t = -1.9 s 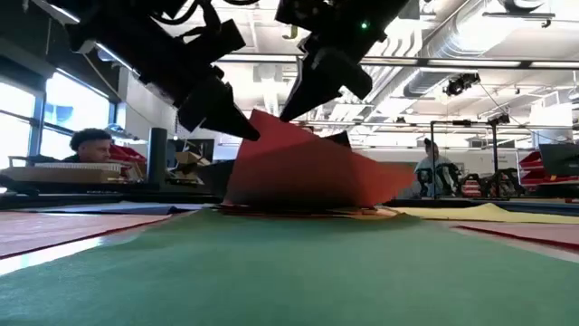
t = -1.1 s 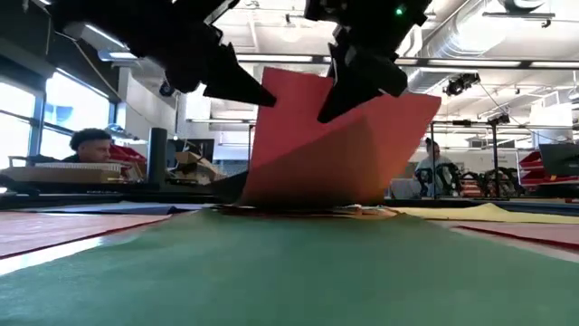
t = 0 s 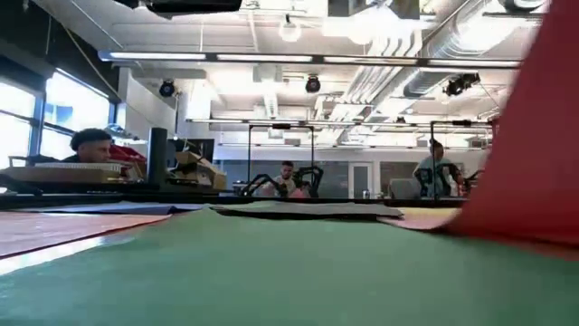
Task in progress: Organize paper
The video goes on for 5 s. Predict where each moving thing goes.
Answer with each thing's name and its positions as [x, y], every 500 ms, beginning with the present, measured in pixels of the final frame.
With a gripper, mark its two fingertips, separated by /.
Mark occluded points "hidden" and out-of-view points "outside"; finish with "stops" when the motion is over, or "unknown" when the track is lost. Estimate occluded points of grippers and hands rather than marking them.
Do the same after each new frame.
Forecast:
red paper sheet: [565, 158] [572, 223] [561, 203] [557, 196] [559, 197] [555, 196] [541, 181] [540, 201] [540, 220] [539, 228] [539, 228]

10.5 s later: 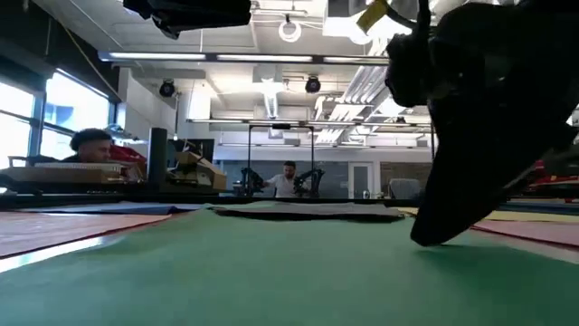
black paper sheet: [306, 210] [306, 210] [306, 210] [306, 210] [306, 210] [304, 209] [297, 206] [293, 206] [290, 192] [290, 182] [302, 186]
red-orange paper sheet: [303, 214] [303, 214] [303, 214] [303, 214] [303, 214] [302, 213] [296, 209] [291, 208] [288, 195] [287, 185] [297, 185]
left gripper: [248, 24]/[252, 14] [248, 25]/[252, 15] [245, 29]/[249, 20] [192, 172]/[201, 168] [197, 202]/[210, 195] [212, 213]/[219, 201] [204, 205]/[212, 201] [188, 208]/[200, 201] [185, 206]/[194, 200] [185, 205]/[192, 200] [197, 201]/[205, 197]
right gripper: [424, 245]/[412, 237] [425, 196]/[408, 181] [380, 143]/[366, 120] [356, 139]/[338, 122] [356, 141]/[337, 123] [357, 139]/[339, 121] [357, 145]/[339, 129] [355, 165]/[341, 157] [343, 157]/[332, 150] [337, 154]/[329, 149] [347, 151]/[340, 147]

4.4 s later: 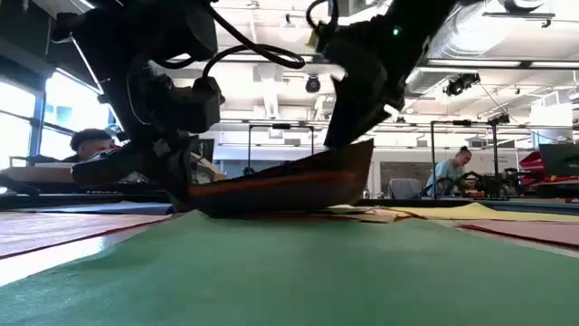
black paper sheet: [288, 181] [298, 185] [309, 188] [296, 193] [293, 201] stops
red-orange paper sheet: [285, 185] [295, 185] [301, 187] [295, 193] [294, 205] [293, 211] [295, 208] [297, 206] [295, 206] [289, 207] [291, 212]
left gripper: [184, 205]/[190, 200] [193, 203]/[200, 199] [210, 197]/[217, 192] [211, 203]/[218, 198] [214, 211]/[221, 207] [222, 216]/[228, 213] [233, 215]/[238, 212] [236, 212]/[242, 208] [242, 208]/[249, 203] [243, 197]/[250, 192] [251, 197]/[256, 192]
right gripper: [333, 150]/[325, 145] [347, 158]/[340, 154] [352, 134]/[346, 130] [369, 165]/[365, 161] [356, 184]/[351, 181] [334, 196]/[328, 192] [313, 197]/[307, 193] [314, 200]/[308, 197] stops

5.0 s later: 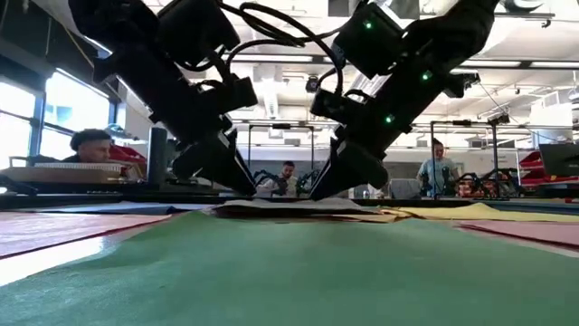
left gripper: [251, 197]/[256, 192] [254, 207]/[261, 196] [263, 201]/[269, 182] [244, 214]/[257, 198] [246, 210]/[252, 190] [240, 204]/[246, 185] [239, 196]/[246, 183] [241, 186]/[251, 184] [224, 203]/[233, 196] [219, 209]/[227, 202] [220, 204]/[227, 198]

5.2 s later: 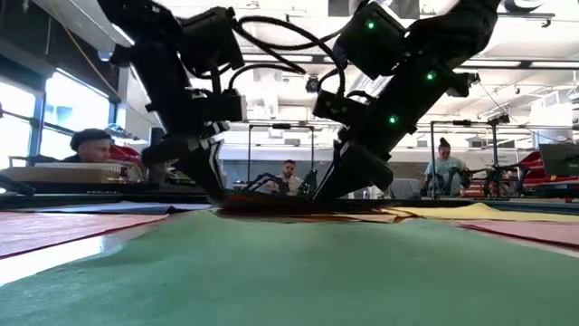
black paper sheet: [294, 202] [295, 198] [291, 205] [288, 207] [288, 207] [288, 207] [289, 208] [290, 208] [291, 202] [297, 187] [308, 177]
left gripper: [220, 201]/[226, 195] [217, 191]/[223, 186] [210, 200]/[220, 193] [199, 207]/[213, 197] [193, 213]/[212, 202] [198, 209]/[208, 200] [201, 207]/[215, 199] [206, 205]/[221, 196] [221, 188]/[230, 181] [235, 154]/[242, 149] [232, 133]/[239, 129]
right gripper: [318, 205]/[313, 200] [321, 195]/[316, 191] [325, 198]/[320, 194] [326, 199]/[320, 196] [326, 199]/[320, 196] [326, 199]/[320, 196] [329, 202]/[324, 199] [332, 205]/[327, 201] [327, 200]/[320, 196] [327, 186]/[318, 181] [340, 177]/[329, 172]

